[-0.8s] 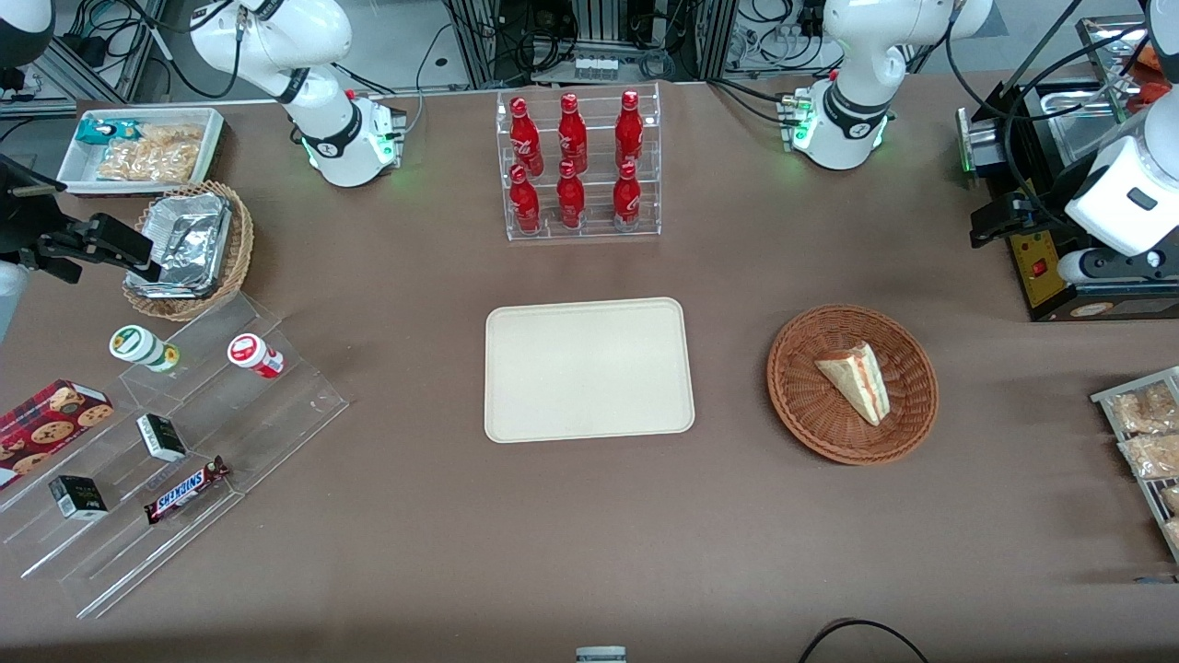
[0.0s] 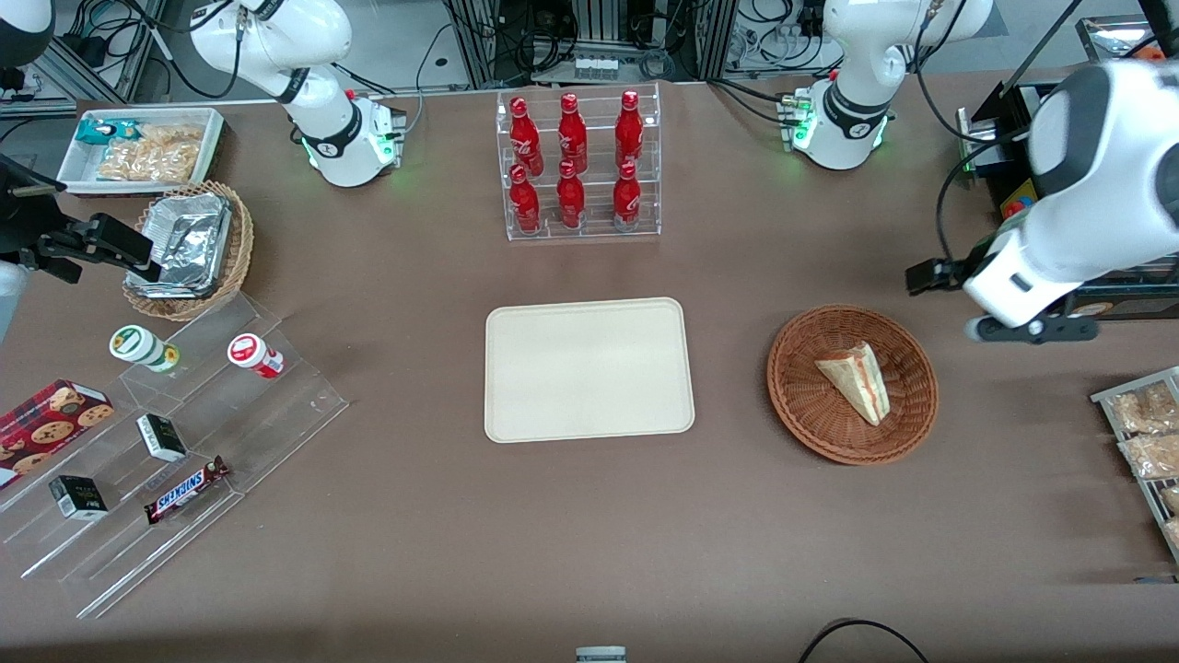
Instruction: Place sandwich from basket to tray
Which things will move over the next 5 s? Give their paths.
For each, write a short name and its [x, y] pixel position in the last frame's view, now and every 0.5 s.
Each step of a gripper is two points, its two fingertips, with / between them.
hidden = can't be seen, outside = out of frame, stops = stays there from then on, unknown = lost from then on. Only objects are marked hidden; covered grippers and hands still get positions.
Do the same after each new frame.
triangular sandwich: [857, 381] [857, 381] [857, 381] [857, 381] [857, 381] [827, 380] [779, 378] [732, 376] [651, 376] [606, 368] [599, 365]
gripper: [912, 290]/[977, 289] [871, 330]/[926, 326] [850, 348]/[895, 324] [842, 366]/[878, 335] [838, 375]/[871, 344] [849, 373]/[859, 362] [831, 353]/[839, 347] [727, 346]/[735, 344] [639, 356]/[646, 353] [597, 344]/[604, 342] [592, 343]/[607, 340]

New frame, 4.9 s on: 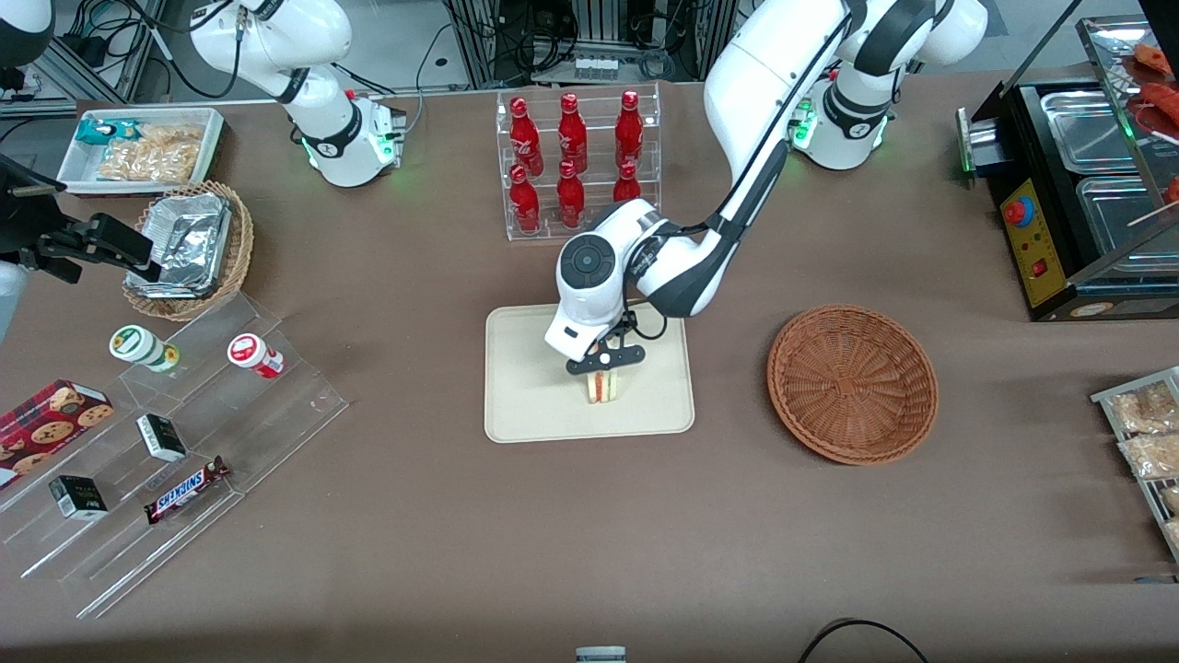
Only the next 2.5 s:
gripper: [594, 343]/[605, 340] [565, 345]/[610, 336] [609, 339]/[663, 325] [696, 352]/[750, 333] [722, 342]/[780, 323] [808, 315]/[872, 301]

